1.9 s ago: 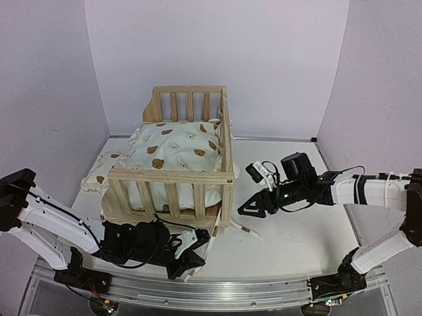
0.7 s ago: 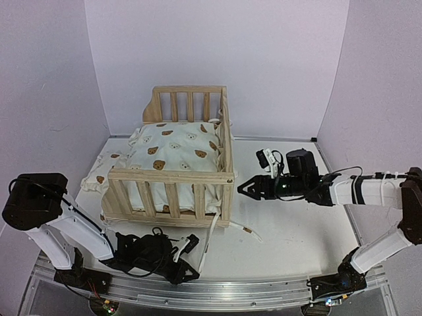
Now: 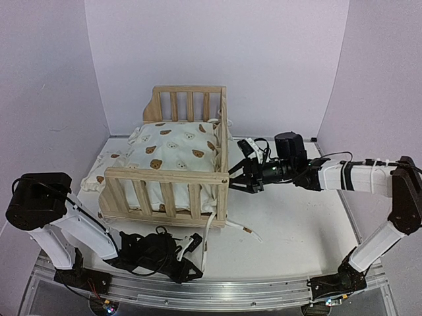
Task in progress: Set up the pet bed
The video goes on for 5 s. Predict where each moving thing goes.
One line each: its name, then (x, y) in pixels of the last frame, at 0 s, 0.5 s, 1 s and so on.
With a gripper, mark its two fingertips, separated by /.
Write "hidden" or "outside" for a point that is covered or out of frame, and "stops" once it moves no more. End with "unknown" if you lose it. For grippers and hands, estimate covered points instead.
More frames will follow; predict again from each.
wooden slatted pet bed frame: (172, 160) (171, 160) (170, 160) (169, 161) (174, 158) (180, 154) (185, 151) stops
bear-print mattress with ties: (169, 165) (168, 164) (167, 164) (166, 164) (172, 161) (178, 158) (182, 155) stops
robot's left gripper: (200, 274)/(200, 275) (200, 274)/(201, 275) (185, 259)/(196, 270) (182, 212)/(200, 233) (173, 197)/(196, 212) (181, 185)/(204, 195) (182, 226)/(196, 237) (196, 260)/(207, 269) (199, 268)/(202, 270) (200, 262)/(200, 262) (220, 251)/(220, 251)
robot's right gripper: (222, 180)/(226, 186) (217, 201)/(217, 201) (239, 193)/(252, 193) (222, 108)/(239, 111) (216, 122)/(226, 123) (231, 117)/(245, 118) (283, 152)/(307, 146) (255, 219)/(269, 214) (248, 232)/(261, 226) (254, 237)/(255, 237) (235, 208)/(235, 207)

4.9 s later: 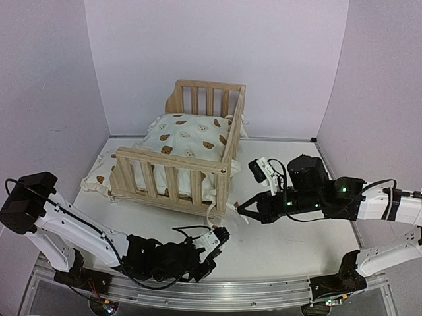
robot's left gripper: (218, 251)/(219, 252) (222, 250)/(223, 251) (224, 256)/(224, 257) (223, 248)/(224, 249) (222, 238)/(222, 239) (219, 236)/(220, 237) (216, 238)/(216, 239) (208, 254)/(209, 254) (206, 254)/(206, 255) stops
robot's right gripper: (239, 211)/(239, 211) (206, 198)/(206, 198) (194, 212)/(211, 203) (253, 210)/(268, 203) (221, 253)/(229, 242) (214, 250)/(220, 242) (218, 243)/(218, 242) (230, 238)/(230, 238) (220, 256)/(229, 250) (226, 252)/(228, 251) (234, 241)/(234, 241)

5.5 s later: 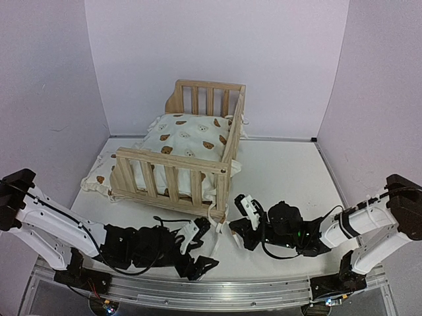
robot's left gripper: (202, 243)/(217, 262) (210, 210)/(213, 211) (210, 217)/(213, 219) (211, 219)/(220, 224) (216, 219)/(218, 221) (213, 218)/(214, 219) (220, 212)/(220, 212) (215, 212)/(215, 212) (206, 207)/(206, 207) (189, 212)/(190, 212) (180, 215)/(180, 215)
robot's right gripper: (230, 226)/(230, 225) (221, 219)/(221, 219) (217, 219)/(218, 219) (217, 219)/(217, 218) (219, 219)/(219, 219) (234, 218)/(242, 212) (231, 220)/(237, 207) (224, 240)/(237, 229) (227, 230)/(228, 230) (242, 223)/(243, 223) (251, 221)/(251, 221)

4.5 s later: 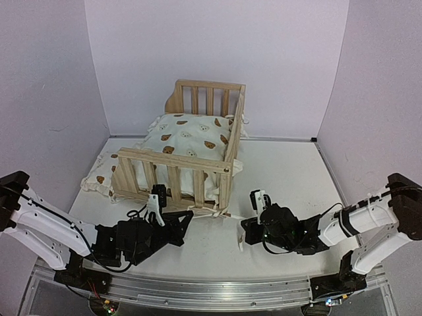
wooden slatted pet bed frame: (186, 151) (186, 151) (186, 151) (186, 151) (187, 151) (187, 151) (186, 151) (211, 156) (243, 155) stops
bear-print mattress with ties: (183, 155) (183, 155) (183, 155) (184, 155) (184, 155) (185, 155) (184, 156) (202, 162) (230, 164) stops
robot's left gripper: (190, 212)/(191, 212) (180, 215)/(180, 215) (177, 217)/(177, 217) (157, 227)/(172, 218) (186, 180)/(209, 198) (121, 98)/(144, 94) (118, 154)/(137, 148) (149, 166)/(165, 160) (163, 175)/(176, 172) (199, 229)/(204, 234) (223, 243)/(226, 248)
robot's right gripper: (242, 224)/(242, 224) (251, 222)/(251, 222) (258, 204)/(259, 204) (281, 191)/(300, 195) (264, 157)/(283, 157) (234, 125)/(258, 130) (231, 130)/(249, 130) (248, 127)/(253, 127) (287, 115)/(301, 115) (287, 103)/(308, 105) (280, 153)/(289, 151)

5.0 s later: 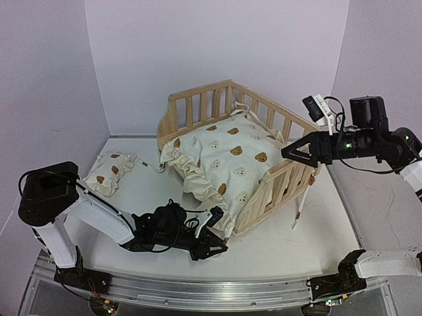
robot's left gripper: (223, 243)/(226, 249) (220, 254)/(225, 262) (222, 250)/(226, 257) (222, 250)/(225, 254) (237, 233)/(237, 234) (235, 188)/(235, 189) (239, 170)/(239, 170) (247, 157)/(247, 157) (266, 168)/(268, 167) (277, 178)/(277, 178) (278, 177)/(278, 176)
robot's right gripper: (282, 153)/(291, 151) (286, 152)/(294, 148) (290, 155)/(297, 149) (291, 155)/(297, 149) (286, 191)/(294, 185) (282, 211)/(286, 206) (273, 196)/(277, 191) (275, 191)/(279, 188) (271, 188)/(274, 185) stops

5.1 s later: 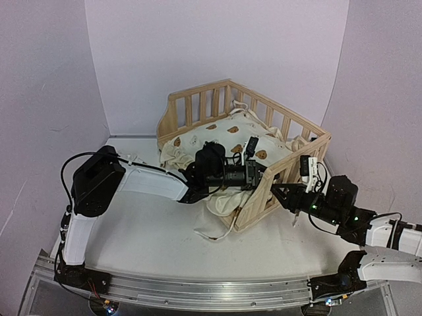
robot's left gripper: (278, 177)/(279, 177) (278, 177)/(278, 176) (277, 178)/(278, 176) (260, 190)/(264, 186) (212, 205)/(221, 206) (214, 209)/(225, 207) (222, 198)/(222, 198) (214, 187)/(215, 187) (197, 207)/(204, 206) (145, 168)/(161, 157) (161, 160)/(173, 152)
robot's right gripper: (271, 186)/(275, 186) (271, 186)/(276, 188) (272, 184)/(273, 184) (282, 194)/(282, 194) (284, 219)/(284, 219) (285, 228)/(285, 228) (317, 202)/(319, 202) (293, 223)/(302, 222) (274, 217)/(282, 213) (278, 207)/(285, 203) (283, 204)/(290, 200)

